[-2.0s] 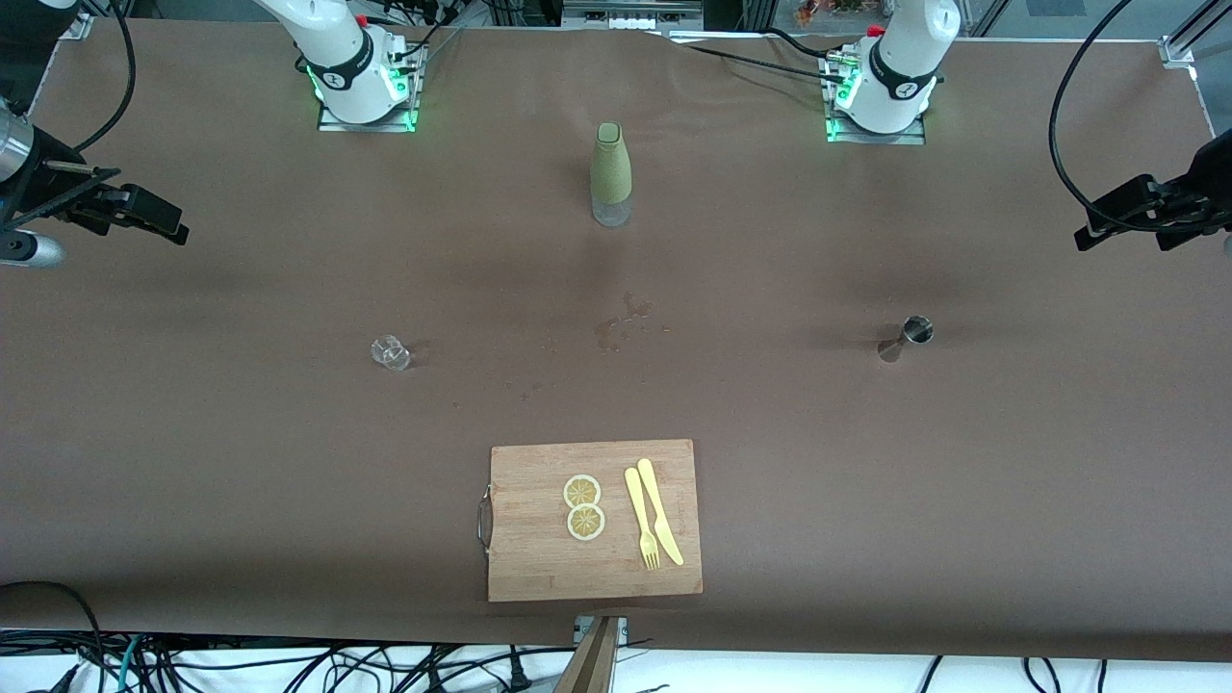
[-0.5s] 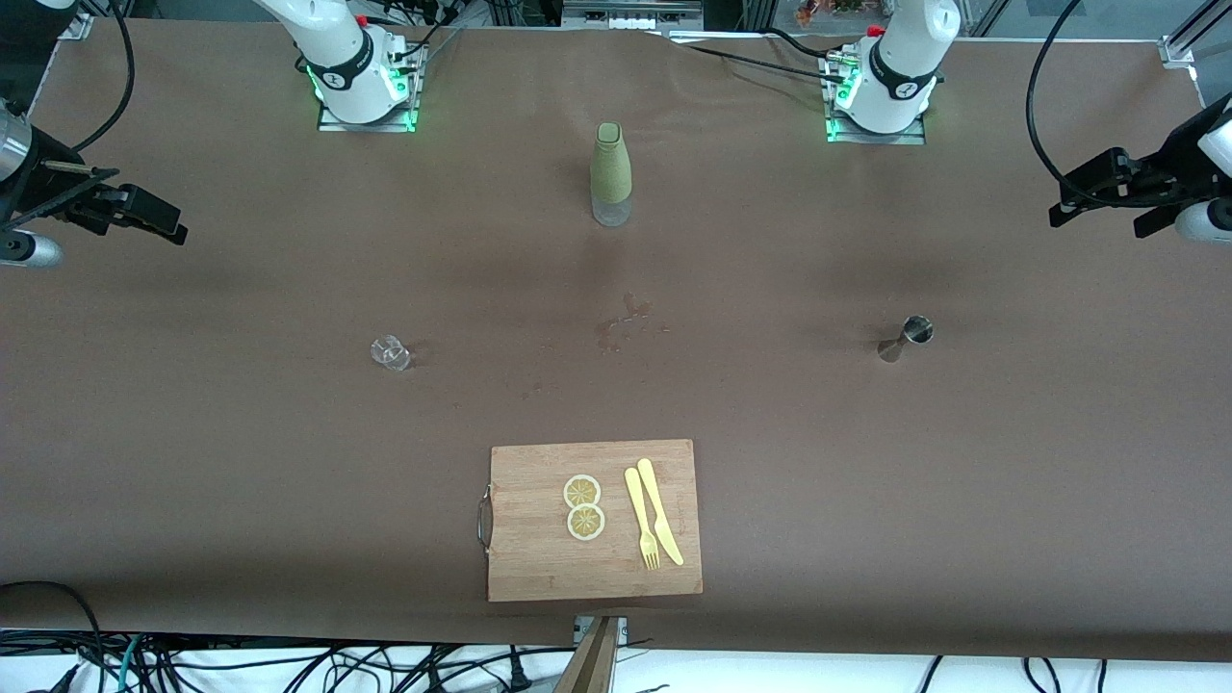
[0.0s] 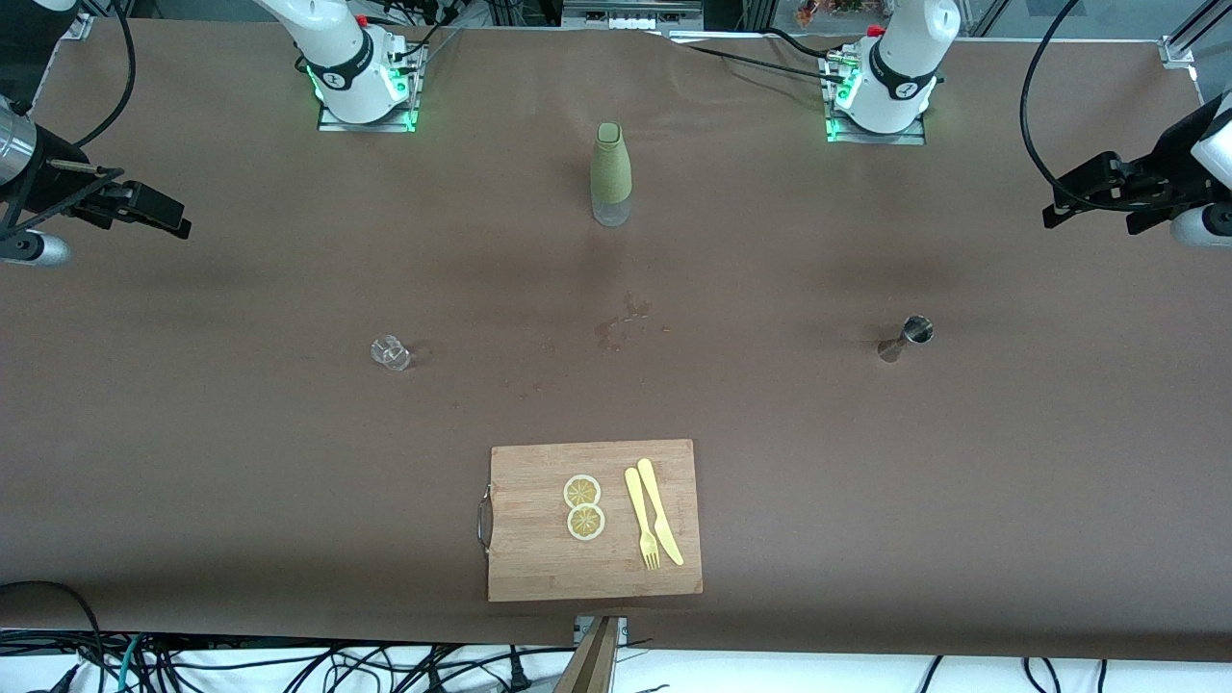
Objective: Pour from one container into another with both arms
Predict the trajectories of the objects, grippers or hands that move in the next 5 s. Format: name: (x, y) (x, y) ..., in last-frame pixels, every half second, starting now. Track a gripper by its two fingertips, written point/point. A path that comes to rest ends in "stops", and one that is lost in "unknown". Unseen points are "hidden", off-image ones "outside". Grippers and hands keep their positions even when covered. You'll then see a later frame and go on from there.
robot's left gripper: (1048, 219)/(1125, 224) (1052, 225)/(1128, 228) (1066, 228)/(1142, 228) (1074, 230)/(1151, 229) (1072, 231)/(1149, 230) (1071, 234)/(1149, 233) (1046, 259)/(1119, 257) (1048, 259)/(1122, 257) (1048, 257)/(1116, 265) (1043, 284)/(1095, 311) (1023, 311)/(1054, 350)
robot's right gripper: (112, 222)/(183, 232) (117, 221)/(188, 231) (117, 221)/(188, 231) (113, 225)/(185, 228) (100, 237)/(171, 227) (130, 267)/(180, 236) (194, 299)/(212, 248) (273, 317)/(265, 263) (303, 365)/(299, 312) (341, 387)/(341, 336) (373, 383)/(370, 335)

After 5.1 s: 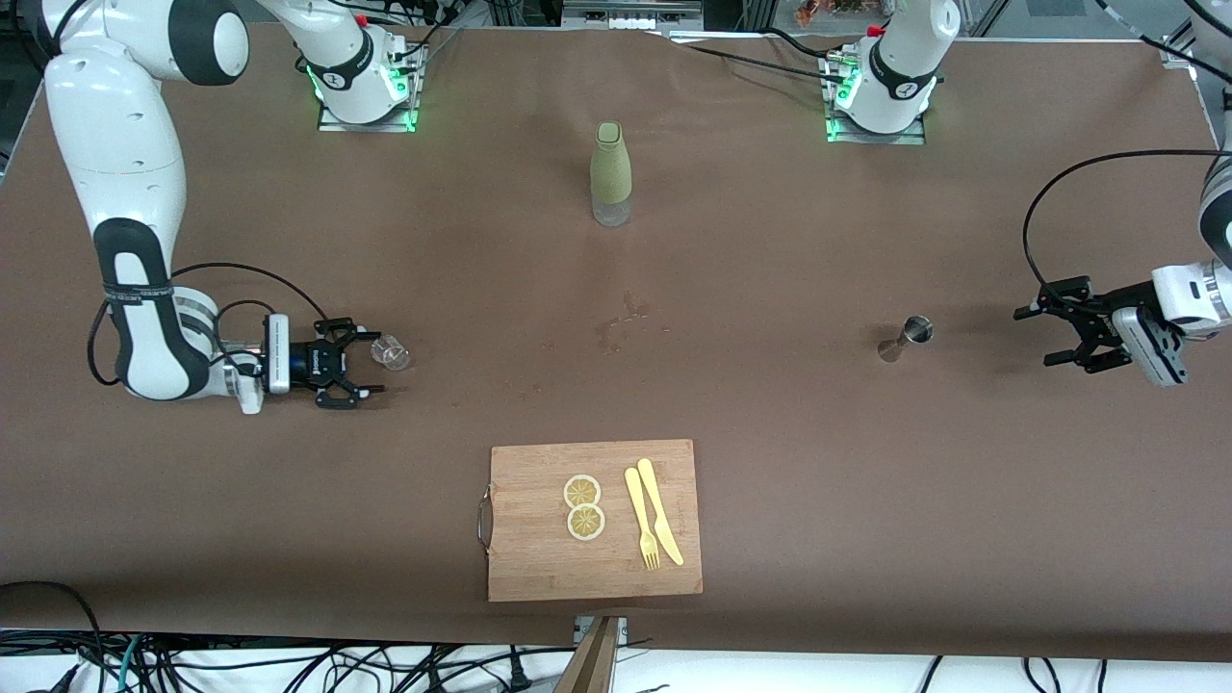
small clear glass: (391, 352) (398, 354) (395, 358) (407, 365) (429, 379) (447, 391) (447, 391) (447, 391) (448, 391) (456, 391) (467, 393)
robot's left gripper: (1016, 317)/(1045, 359) (989, 333)/(1010, 381) (960, 329)/(976, 378) (920, 321)/(932, 369) (901, 321)/(912, 369) (900, 332)/(911, 375) (893, 337)/(901, 371) (893, 343)/(898, 365) stops
robot's right gripper: (382, 385)/(379, 337) (424, 381)/(420, 337) (426, 366)/(424, 350) (429, 360)/(428, 353) (454, 384)/(453, 375) (482, 392)/(482, 384) (480, 392)/(480, 384) (482, 392)/(482, 383) (485, 389)/(484, 380) (491, 391)/(490, 383) (502, 394)/(502, 385)

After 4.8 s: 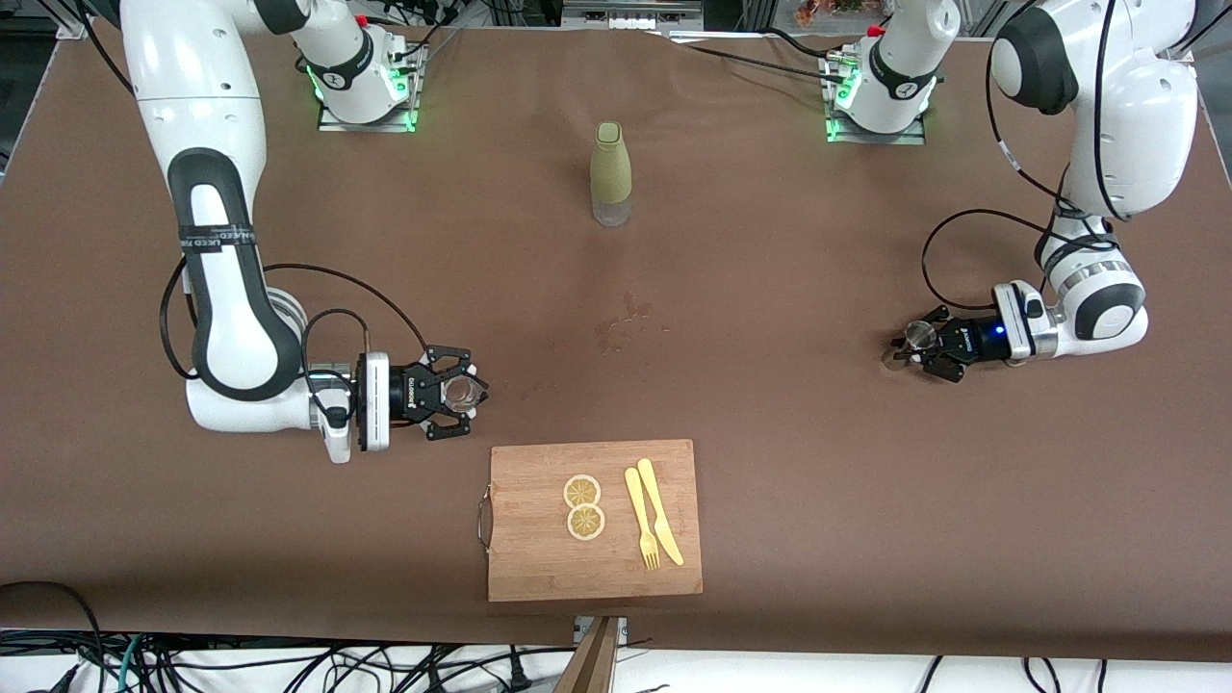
small clear glass: (462, 393) (479, 395) (517, 398) (549, 380) (582, 362) (603, 351) (612, 349) (621, 348) stops
metal jigger: (909, 345) (912, 345) (904, 353) (841, 367) (778, 381) (730, 385) (697, 378) (665, 370) (647, 365) stops
robot's left gripper: (891, 346)/(893, 357) (896, 347)/(898, 357) (887, 353)/(889, 364) (824, 371)/(825, 382) (768, 382)/(769, 394) (703, 393)/(705, 405) (653, 389)/(656, 401) (633, 370)/(636, 381) stops
robot's right gripper: (496, 395)/(496, 386) (516, 397)/(516, 387) (552, 401)/(553, 392) (583, 393)/(586, 384) (596, 378)/(598, 368) (630, 354)/(632, 345) (636, 351)/(638, 342) (641, 358)/(643, 350) (628, 366)/(630, 358) (628, 364)/(629, 356) (618, 367)/(620, 359)

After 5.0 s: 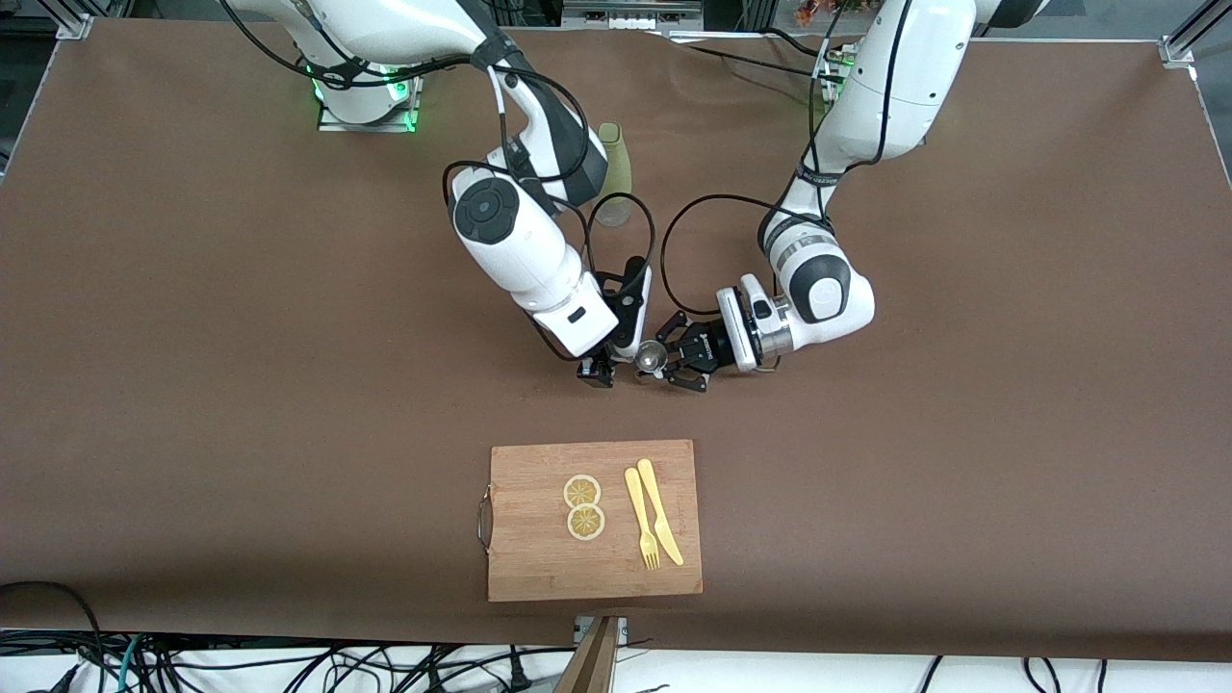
small clear glass: (628, 346) (633, 348) (635, 348) (635, 347) (638, 344) (622, 334) (555, 326) (452, 327) (364, 333) (353, 348) (346, 358)
metal jigger: (649, 364) (649, 364) (645, 361) (642, 359) (641, 358) (645, 359) (697, 372) (787, 375) (871, 360) (928, 347) (940, 354)
robot's left gripper: (634, 363)/(637, 375) (634, 363)/(637, 375) (632, 362)/(635, 373) (622, 354)/(625, 366) (623, 353)/(627, 365) (626, 355)/(629, 367) (675, 378)/(679, 390) (773, 374)/(776, 386) (861, 354)/(864, 366) (910, 345)/(913, 357) (931, 348)/(933, 359)
robot's right gripper: (619, 367)/(620, 358) (622, 361)/(623, 353) (622, 361)/(623, 353) (623, 363)/(624, 356) (627, 357)/(629, 349) (618, 349)/(621, 341) (584, 339)/(588, 330) (474, 338)/(475, 328) (390, 336)/(390, 327) (384, 358)/(385, 350) (369, 379)/(371, 372)

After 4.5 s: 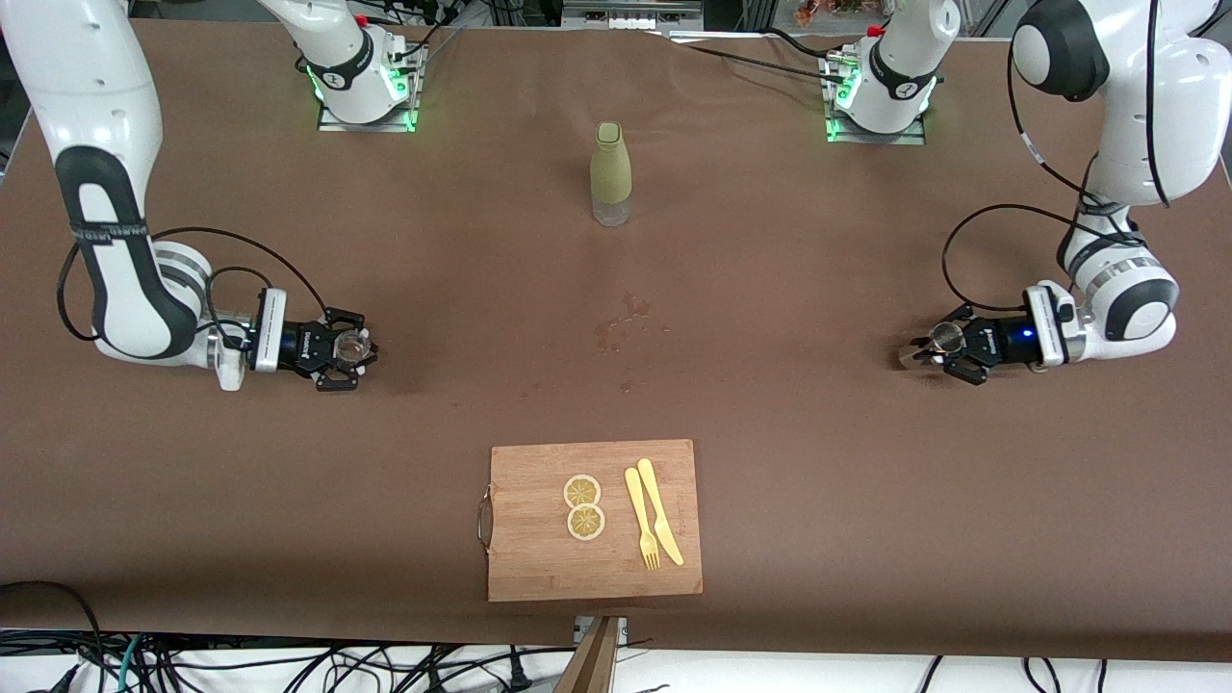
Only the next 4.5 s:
small clear glass: (352, 348) (346, 358) (339, 369) (334, 378) stops
metal jigger: (932, 346) (940, 355) (949, 363) (957, 370) stops
robot's left gripper: (913, 345)/(916, 357) (931, 348)/(933, 359) (936, 363)/(939, 374) (937, 368)/(942, 384) (958, 350)/(974, 398) (1034, 328)/(1049, 381) (1112, 288)/(1137, 344) (1111, 254)/(1159, 295) (1074, 231)/(1147, 248) (1066, 234)/(1141, 243)
robot's right gripper: (384, 359)/(385, 351) (367, 380)/(369, 373) (368, 385)/(371, 378) (339, 408)/(356, 371) (284, 396)/(307, 350) (230, 379)/(257, 329) (171, 346)/(206, 298) (145, 317)/(191, 277) (114, 261)/(179, 236) (113, 238)/(185, 242)

